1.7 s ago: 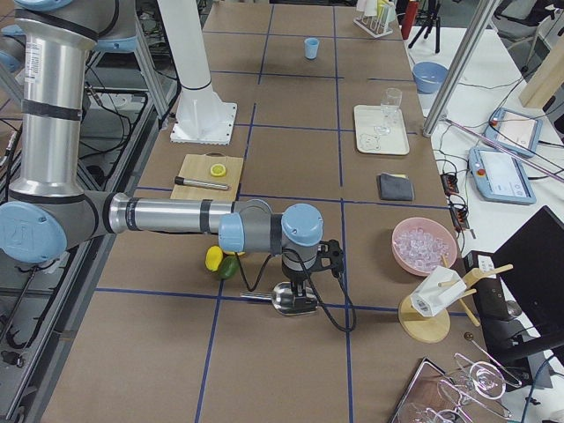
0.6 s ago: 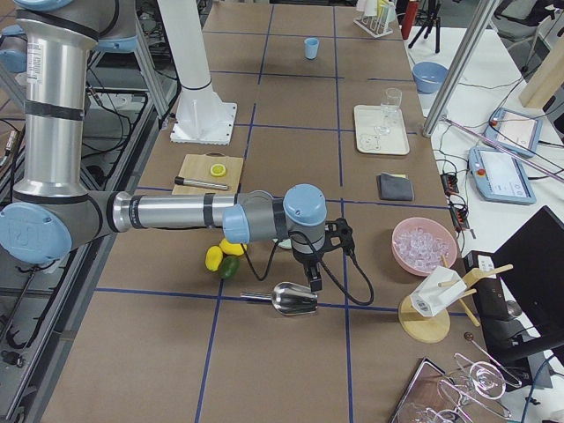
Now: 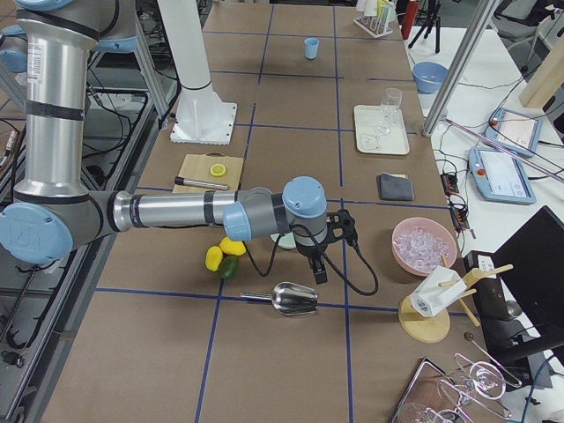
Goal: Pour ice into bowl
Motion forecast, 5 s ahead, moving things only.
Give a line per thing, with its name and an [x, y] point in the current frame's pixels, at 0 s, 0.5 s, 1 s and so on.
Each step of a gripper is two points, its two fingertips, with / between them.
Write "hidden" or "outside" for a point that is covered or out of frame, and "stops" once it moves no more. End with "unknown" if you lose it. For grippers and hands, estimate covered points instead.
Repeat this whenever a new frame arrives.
pale green bowl: [288, 232] [288, 232] [288, 232] [288, 232] [288, 232] [291, 226] [302, 206] [306, 177] [308, 143] [307, 128] [307, 113]
robot's right gripper: [311, 249]/[320, 278] [320, 221]/[329, 248] [312, 215]/[316, 239] [292, 221]/[294, 244] [285, 232]/[288, 251] [286, 245]/[287, 250] [299, 225]/[299, 226] [310, 184]/[310, 186] [305, 154]/[305, 155] [301, 141]/[301, 142] [305, 123]/[305, 124]

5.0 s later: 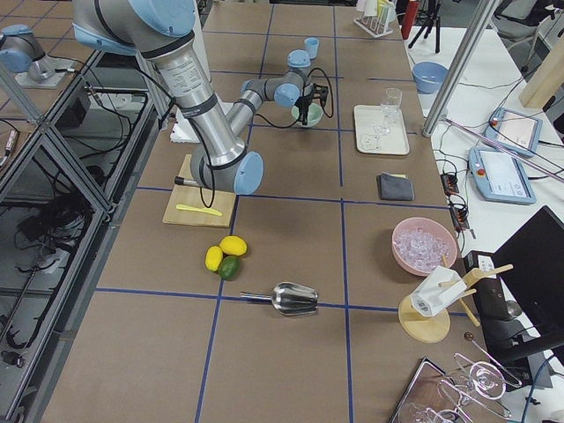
pale green bowl: [307, 114] [305, 110] [304, 106] stops
robot's left gripper: outside/[315, 0] outside/[315, 0] outside/[314, 1] outside/[314, 1] outside outside outside [332, 8]/[326, 14] [318, 28]/[315, 34] [310, 30]/[308, 38] [305, 36]/[303, 44]
robot's right gripper: [305, 125]/[305, 125] [303, 112]/[302, 113] [301, 109]/[301, 110] [310, 99]/[308, 110] [333, 107]/[334, 124] [351, 156]/[359, 175] [343, 216]/[354, 239] [335, 228]/[346, 253] stops

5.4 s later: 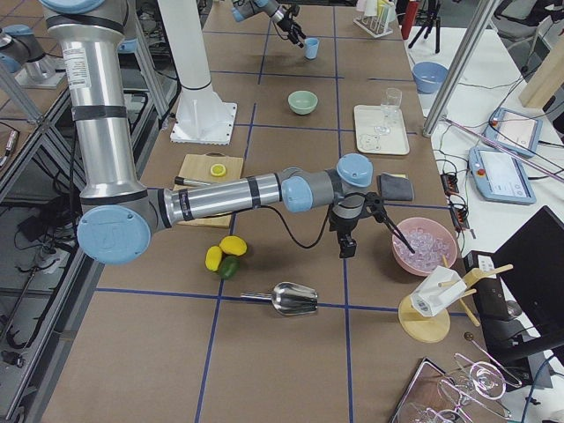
light blue cup: [311, 48] [311, 48] [311, 48] [311, 48] [312, 47] [313, 47] [316, 46] [320, 44] [325, 42] [331, 46] [332, 52]
robot's left gripper: [306, 40]/[303, 48] [307, 44]/[305, 53] [309, 49]/[306, 58] [311, 48]/[309, 57] [313, 48]/[312, 57] [316, 49]/[314, 57] [318, 49]/[317, 54] [322, 44]/[320, 49] [329, 41]/[325, 48] [337, 49]/[333, 57] [339, 52]/[335, 61]

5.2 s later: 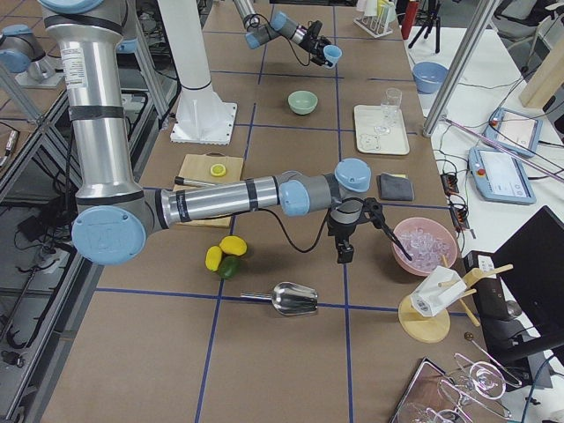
light blue cup: [331, 56] [324, 60] [317, 65] [314, 68] [311, 70] stops
small clear ice cube: hidden hidden hidden hidden hidden hidden hidden hidden [307, 82] [297, 94] [285, 110]
robot's left gripper: [336, 57]/[332, 67] [331, 62]/[326, 74] [325, 62]/[320, 75] [323, 61]/[318, 75] [319, 67]/[314, 79] [317, 67]/[314, 78] [317, 67]/[313, 77] [317, 67]/[313, 77] stops
robot's right gripper: [332, 237]/[341, 261] [331, 238]/[340, 263] [330, 240]/[338, 265] [330, 241]/[339, 266] [330, 241]/[338, 267] [329, 242]/[337, 268] stops

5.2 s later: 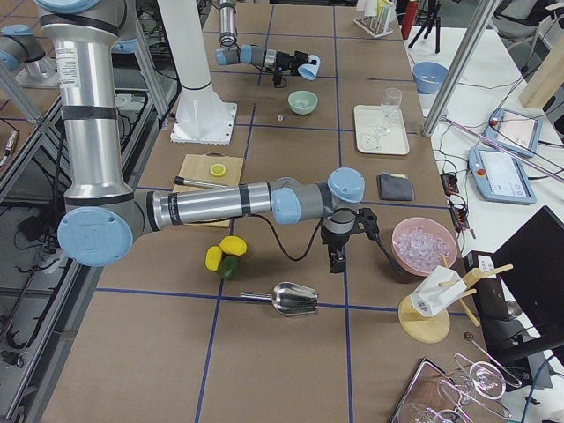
light blue cup: [309, 68] [309, 61] [309, 58] [308, 57] [307, 56] [311, 55] [314, 53] [321, 38] [322, 31] [320, 30] [317, 37]
robot's left gripper: [317, 64]/[314, 72] [317, 55]/[315, 67] [317, 48]/[314, 63] [315, 51]/[311, 66] [315, 55]/[310, 65] [317, 55]/[311, 64] [321, 55]/[316, 62] [330, 38]/[327, 45] [326, 32]/[325, 37] [324, 31]/[325, 36] [322, 36]/[322, 42]

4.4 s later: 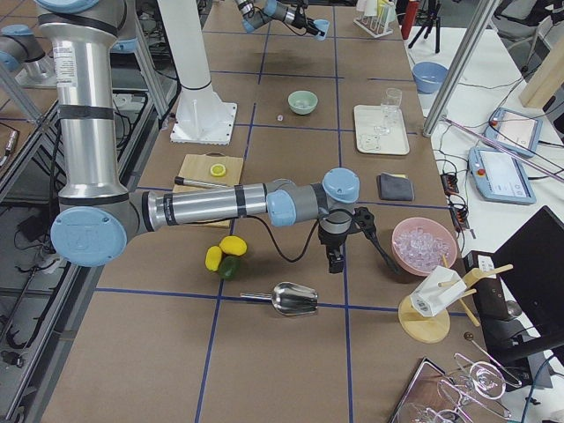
light blue cup: [321, 29] [318, 35] [314, 42] [313, 44] stops
robot's left gripper: [324, 31]/[325, 36] [323, 34]/[323, 39] [318, 43]/[318, 49] [317, 46]/[317, 52] [315, 45]/[315, 53] [316, 39]/[316, 47] [317, 29]/[314, 38] [327, 17]/[321, 28] outside/[333, 8] outside outside
robot's right gripper: [324, 245]/[332, 271] [325, 245]/[333, 271] [324, 245]/[332, 271] [323, 246]/[331, 272] [323, 246]/[331, 272] [323, 246]/[331, 273] [324, 246]/[331, 272] [325, 242]/[333, 268] [330, 223]/[338, 248] [325, 184]/[333, 206] [314, 128]/[321, 148]

